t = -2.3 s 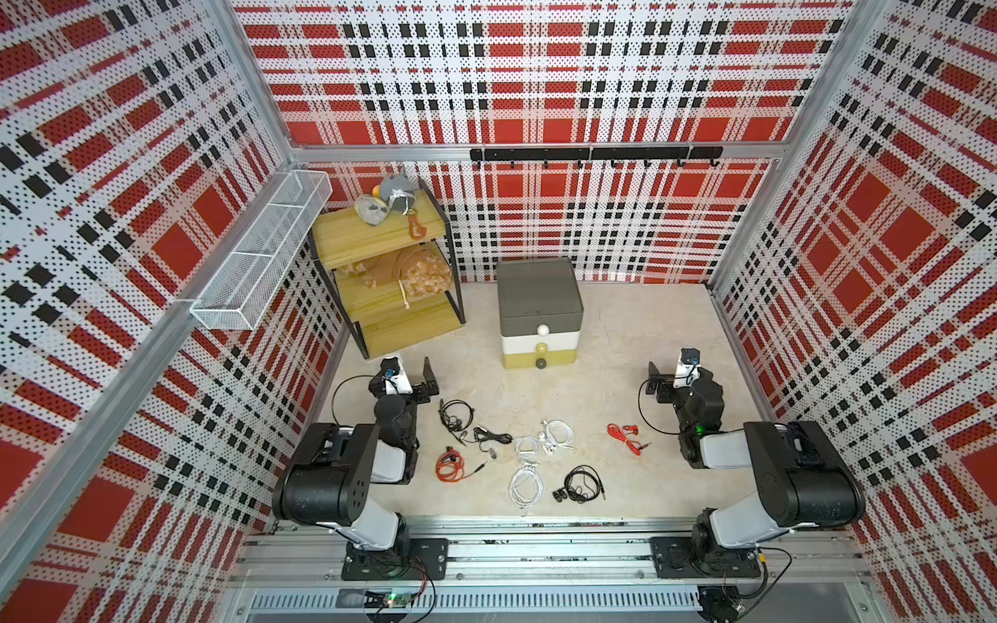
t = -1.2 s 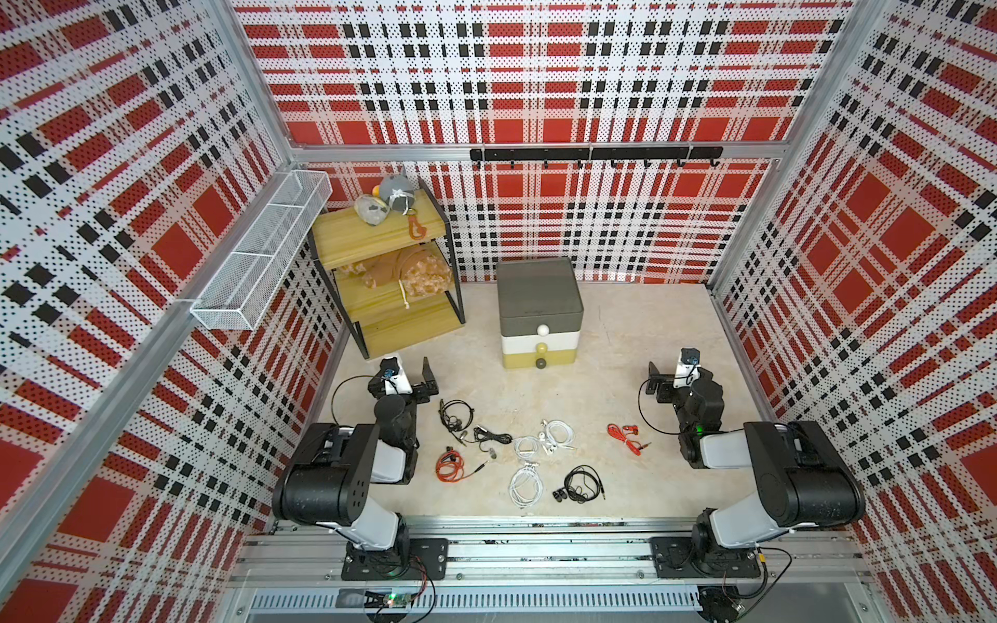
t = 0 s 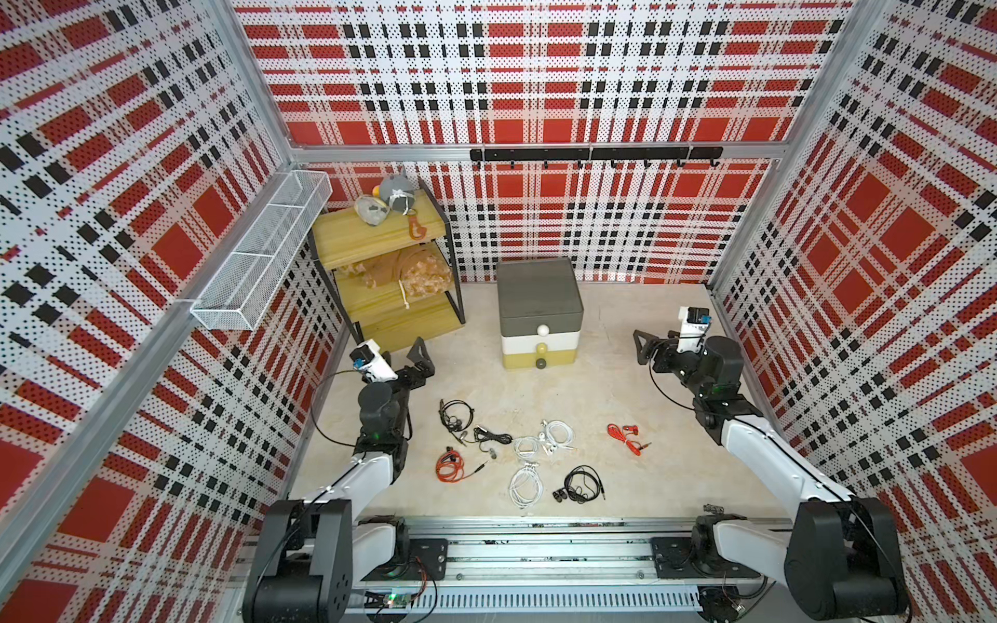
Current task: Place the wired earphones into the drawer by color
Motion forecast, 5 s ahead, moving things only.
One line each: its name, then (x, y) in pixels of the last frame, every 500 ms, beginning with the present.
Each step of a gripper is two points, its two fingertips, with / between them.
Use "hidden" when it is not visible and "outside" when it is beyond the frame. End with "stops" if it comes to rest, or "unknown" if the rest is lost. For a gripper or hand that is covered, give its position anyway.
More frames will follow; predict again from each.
olive gray drawer: (541, 307) (541, 307) (541, 307) (541, 307) (541, 307) (541, 307) (542, 310) (548, 316) (552, 324) (557, 334) (560, 342)
robot's left gripper: (389, 353)/(422, 340) (446, 358)/(475, 353) (459, 359)/(487, 358) (459, 359)/(488, 358) (461, 359)/(489, 359) stops
robot's right gripper: (634, 333)/(667, 334) (544, 344)/(575, 339) (537, 333)/(566, 337) (532, 331)/(556, 336) (534, 326)/(552, 330) (536, 328)/(549, 331) (540, 330)/(551, 332) (549, 338)/(561, 339) (559, 346)/(570, 346) (564, 357)/(576, 357) (566, 366)/(585, 365)

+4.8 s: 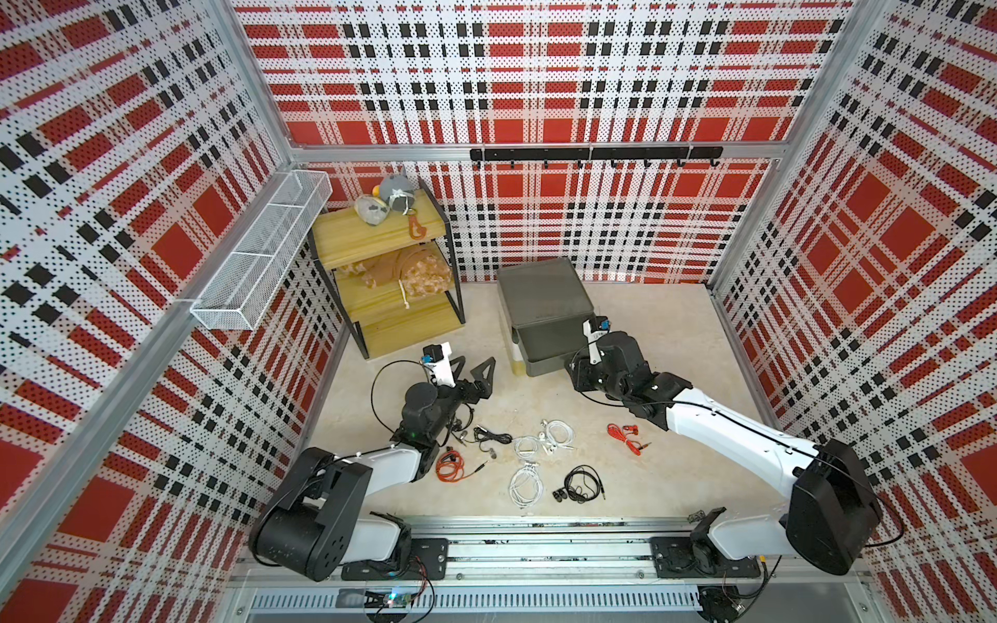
bundled red earphones: (626, 438) (626, 438) (626, 438) (626, 438) (626, 438) (627, 435) (631, 419) (622, 389) (608, 352) (583, 326) (563, 333)
robot's right gripper: (567, 363)/(579, 363) (568, 370)/(601, 370) (598, 402)/(634, 404) (619, 430)/(645, 434) (620, 440)/(639, 443) (630, 444)/(634, 445) (631, 428)/(633, 429) (625, 402)/(627, 402) (619, 363)/(621, 362) (590, 336)/(592, 335) (575, 338)/(578, 337)

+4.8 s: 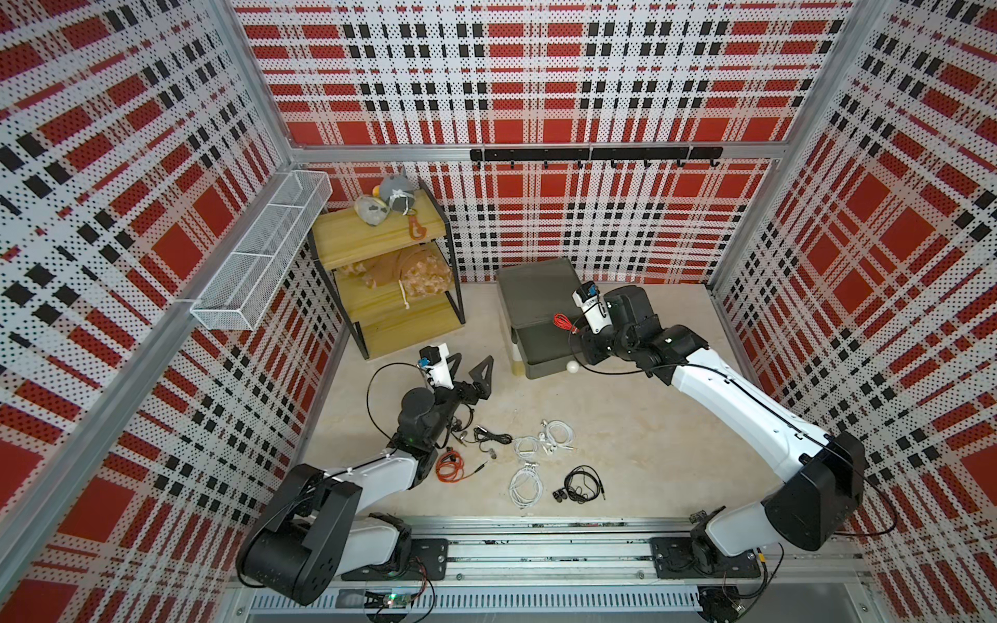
bundled red earphones: (567, 326) (557, 345) stops
coiled red earphones: (452, 466) (452, 466) (452, 466) (452, 466) (452, 466) (452, 466) (452, 466) (452, 466) (452, 465) (449, 456) (444, 425)
robot's left gripper: (461, 356)/(492, 359) (458, 354)/(490, 357) (452, 361)/(485, 358) (442, 394)/(476, 377) (436, 435)/(467, 414) (433, 467)/(461, 445) (432, 481)/(453, 465) (432, 484)/(446, 474) (435, 481)/(440, 478) (434, 469)/(436, 468) (432, 438)/(433, 437)
robot's right gripper: (578, 335)/(580, 334) (566, 341)/(586, 331) (601, 354)/(642, 343) (637, 375)/(683, 374) (637, 384)/(681, 385) stops

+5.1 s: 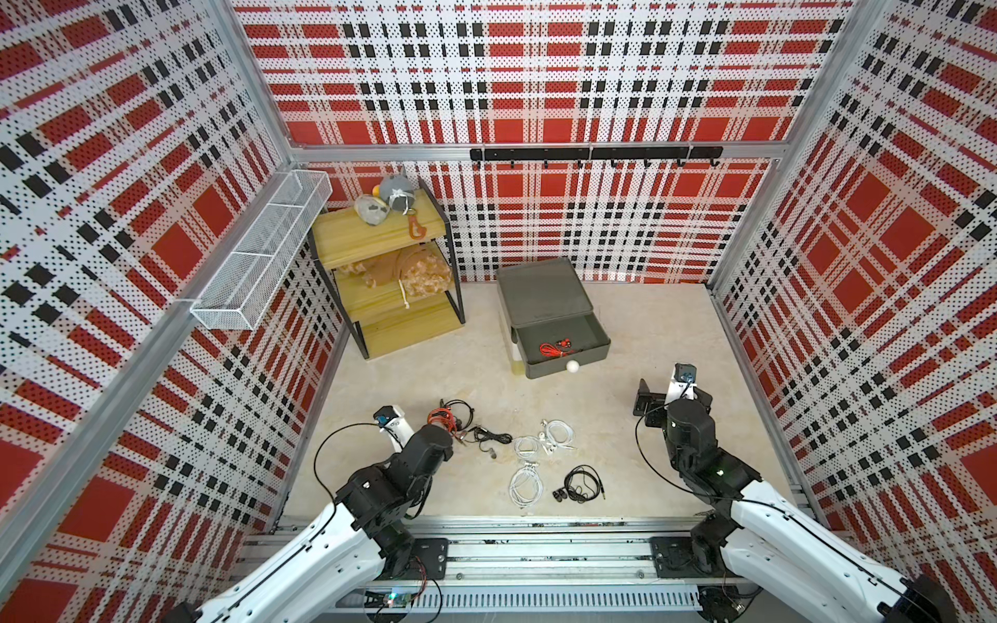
coiled red earphones: (444, 421) (458, 372) (503, 332) (538, 321) (556, 322) (557, 333) stops
robot's left gripper: (432, 433)/(433, 432) (447, 379)/(448, 379) (491, 334)/(493, 333) (531, 315)/(532, 315) (544, 317)/(546, 317) (530, 319)/(557, 319) (491, 329)/(527, 326) (507, 317)/(541, 315) (541, 321)/(576, 316) (552, 323)/(587, 318) (553, 330)/(589, 326)
robot's right gripper: (643, 381)/(687, 385) (645, 381)/(689, 386) (648, 379)/(693, 384) (649, 380)/(694, 386) (648, 381)/(693, 386) (634, 383)/(678, 383) (608, 385)/(646, 376) (597, 374)/(633, 367) (598, 371)/(634, 368) (599, 373)/(636, 371) (593, 367)/(629, 365)

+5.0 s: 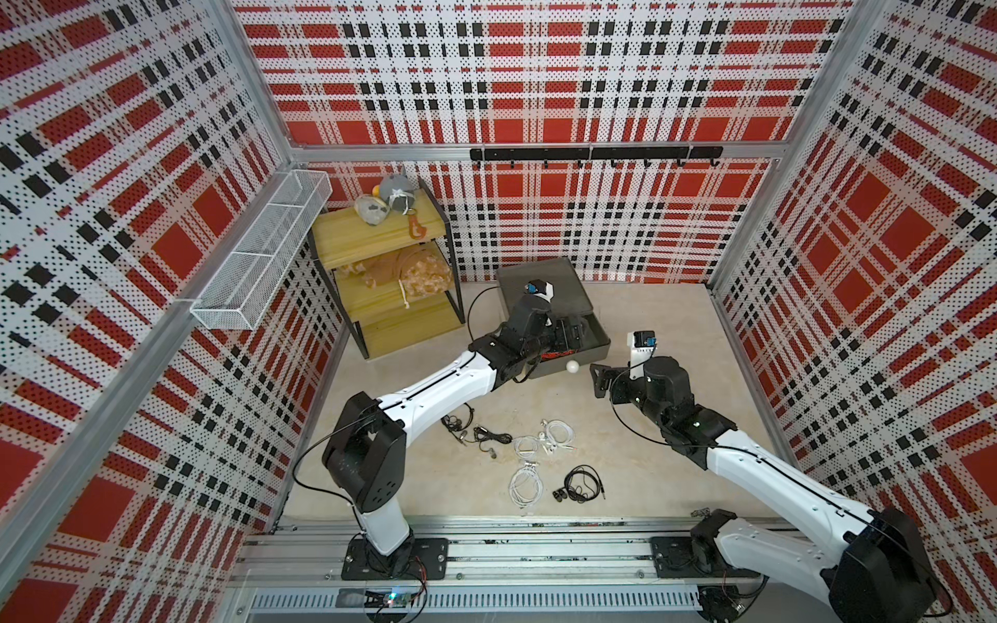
olive gray drawer: (561, 343) (561, 343) (561, 343) (556, 334) (552, 323) (550, 313) stops
bundled red earphones: (555, 349) (553, 349) (552, 349) (546, 342) (543, 332) (541, 326) hidden hidden hidden hidden hidden
robot's left gripper: (553, 330)/(589, 326) (529, 323)/(565, 317) (490, 344)/(524, 337) (478, 350)/(511, 343) (480, 358)/(512, 352) (478, 357)/(511, 352) (478, 359)/(510, 353) (479, 361)/(512, 356) (481, 361)/(515, 359) (476, 373)/(511, 378) (472, 368)/(508, 376)
robot's right gripper: (592, 367)/(629, 365) (585, 363)/(621, 362) (578, 359)/(612, 358) (571, 352)/(605, 353) (566, 340)/(600, 345) (563, 329)/(596, 335) (561, 323)/(594, 329) (561, 314)/(594, 320) (570, 332)/(603, 336) (572, 360)/(601, 362) (548, 353)/(571, 356)

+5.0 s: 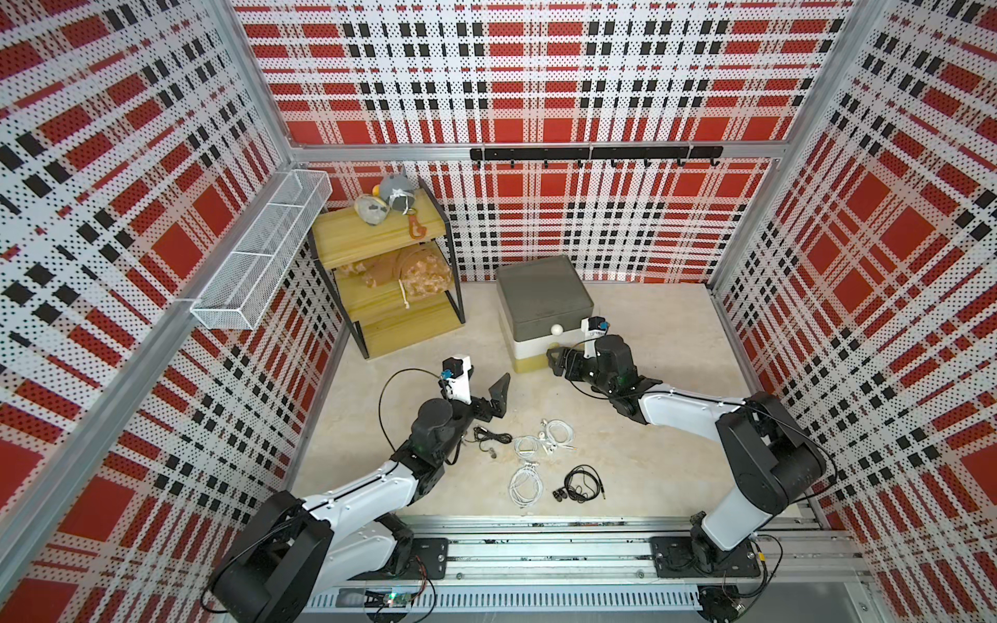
white drawer: (548, 329) (548, 329) (548, 329) (548, 329) (552, 340) (555, 350) (558, 358) stops
robot's right gripper: (548, 353)/(571, 356) (548, 349)/(565, 353) (547, 345)/(560, 349) (549, 346)/(558, 349) (554, 358)/(563, 360) (558, 375)/(567, 376) (559, 387)/(579, 391) (548, 418)/(572, 416) (540, 429)/(555, 426) (545, 431)/(555, 430) (548, 431)/(552, 431)

